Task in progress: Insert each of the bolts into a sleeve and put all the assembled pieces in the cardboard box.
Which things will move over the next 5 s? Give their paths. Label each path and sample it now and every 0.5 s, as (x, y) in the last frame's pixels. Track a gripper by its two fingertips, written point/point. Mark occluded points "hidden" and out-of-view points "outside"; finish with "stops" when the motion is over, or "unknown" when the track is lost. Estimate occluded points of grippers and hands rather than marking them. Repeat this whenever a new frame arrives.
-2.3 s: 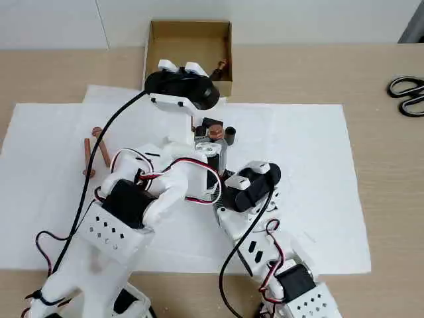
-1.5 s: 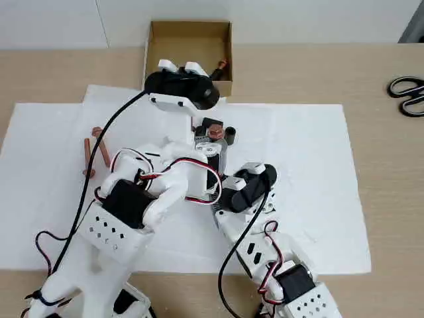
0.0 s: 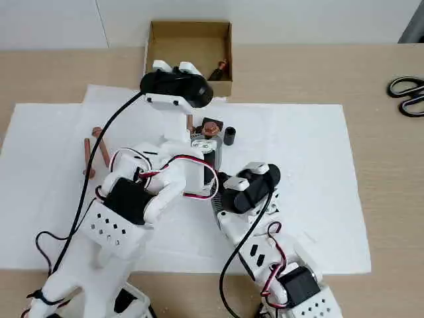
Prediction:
copper bolt: (210, 138) (216, 140) (215, 142) (215, 147) (216, 158) (225, 177) (242, 164) (258, 150) hidden hidden hidden
black sleeve: (223, 180) (223, 181) (223, 181) (223, 182) (223, 183) (226, 182) (242, 169) (258, 156) hidden hidden hidden
left gripper: (205, 135)/(216, 137) (211, 137)/(222, 139) (210, 139)/(221, 141) (210, 145)/(220, 147) (208, 156)/(219, 159) (198, 177)/(214, 180) (162, 175)/(197, 176) (126, 174)/(180, 172) (94, 178)/(147, 169) (76, 184)/(127, 170) (76, 185)/(127, 171)
right gripper: (214, 184)/(231, 178) (215, 185)/(232, 178) (215, 185)/(232, 178) (215, 186)/(232, 179) (215, 186)/(231, 180) (218, 184)/(235, 178) (234, 171)/(251, 166) (249, 158)/(267, 154) (231, 96)/(247, 92) (209, 44)/(222, 41) (201, 56)/(214, 53)

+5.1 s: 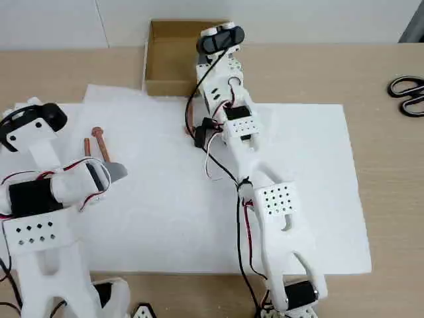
copper bolt: hidden (191, 62) (191, 62) hidden (212, 66) stops
black sleeve: hidden (188, 71) (187, 71) hidden (206, 74) stops
copper bolt: (189, 117) (189, 117) (189, 117) (189, 117) (189, 117) (189, 117) (189, 117) hidden hidden hidden (182, 147)
left gripper: (76, 185)/(127, 172) (76, 185)/(128, 173) (76, 185)/(127, 178) (72, 181)/(122, 173) (88, 155)/(136, 152) (129, 123)/(168, 125) (158, 114)/(190, 118) (166, 119)/(188, 122) (171, 122)/(185, 125) (174, 125)/(185, 129) (168, 132)/(179, 138)
right gripper: (199, 58)/(212, 55) (201, 54)/(223, 51) (213, 62)/(235, 59) (207, 75)/(229, 72) (222, 78)/(244, 75) (249, 82)/(271, 80) (261, 83)/(283, 83) (260, 83)/(282, 83) (260, 83)/(282, 82) (260, 82)/(282, 81) (257, 81)/(279, 80)

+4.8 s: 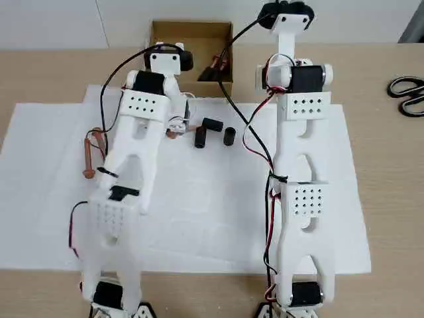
copper bolt: (182, 131) (183, 173) (183, 215) (183, 224) (183, 224) (181, 224) (175, 224) (176, 222) (161, 174) (158, 151) (161, 153)
left gripper: (176, 127)/(184, 132) (156, 141)/(171, 148) (136, 155)/(157, 164) (136, 167)/(158, 176) (155, 195)/(177, 208) (161, 215)/(184, 227) (168, 223)/(180, 231) (172, 219)/(180, 226) (158, 171)/(163, 180) (152, 147)/(152, 157) (151, 146)/(151, 163)
right gripper: (260, 81)/(282, 80) (252, 82)/(273, 80) (243, 83)/(265, 81) (249, 83)/(271, 81) (261, 82)/(284, 82) (290, 77)/(313, 79) (298, 79)/(322, 81) (299, 79)/(323, 81) (320, 78)/(344, 82) (331, 85)/(356, 89) (333, 91)/(358, 96)

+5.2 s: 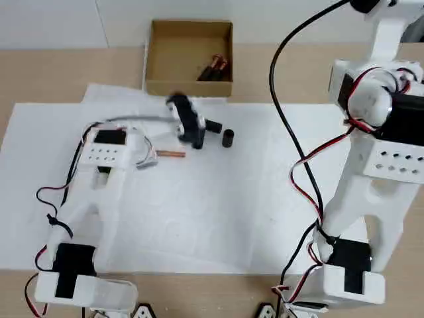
copper bolt: (161, 153) (161, 153) (161, 153) (161, 153) (160, 160) (154, 163) (145, 172) (142, 176) (142, 175) (134, 169) (121, 164)
left gripper: (150, 145)/(150, 166) (151, 153)/(160, 148) (152, 161)/(168, 135) (152, 168)/(168, 140) (154, 162)/(160, 154) (150, 158)/(159, 158) (142, 168)/(150, 170) (138, 172)/(147, 176) (138, 171)/(147, 175) (130, 164)/(139, 167) (118, 159)/(127, 162)
right gripper: (333, 92)/(358, 97) (331, 96)/(357, 100) (330, 101)/(355, 105) (329, 109)/(354, 113) (329, 109)/(354, 113) (329, 109)/(354, 113) (329, 110)/(354, 114) (328, 112)/(353, 116) (327, 114)/(352, 118) (291, 118)/(315, 119) (241, 126)/(262, 122)

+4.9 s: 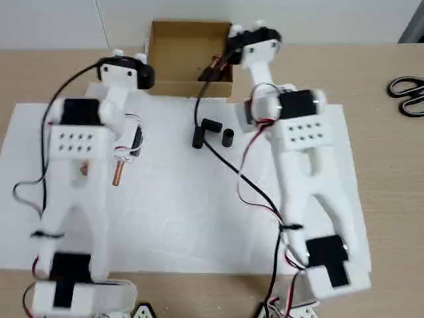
copper bolt: (123, 160) (116, 180) (115, 184) (115, 186) (116, 192) (117, 193) (117, 193) (116, 186) (123, 158) (148, 122) (166, 107)
black sleeve: (228, 138) (228, 138) hidden (228, 157) (227, 156) (229, 156) (236, 150) hidden (264, 136) (241, 142) (231, 145)
left gripper: (119, 156)/(129, 158) (113, 174)/(123, 177) (111, 178)/(122, 181) (112, 180)/(122, 183) (113, 186)/(123, 188) (113, 187)/(124, 190) (113, 187)/(124, 190) (112, 179)/(122, 181) (118, 150)/(128, 150) (143, 118)/(153, 118) (161, 106)/(172, 106)
right gripper: (244, 125)/(266, 120) (228, 132)/(249, 128) (217, 142)/(237, 140) (218, 153)/(238, 151) (216, 151)/(234, 149) (222, 153)/(236, 151) (228, 147)/(242, 145) (244, 140)/(260, 137) (253, 142)/(271, 138) (232, 149)/(250, 143) (222, 150)/(240, 145)

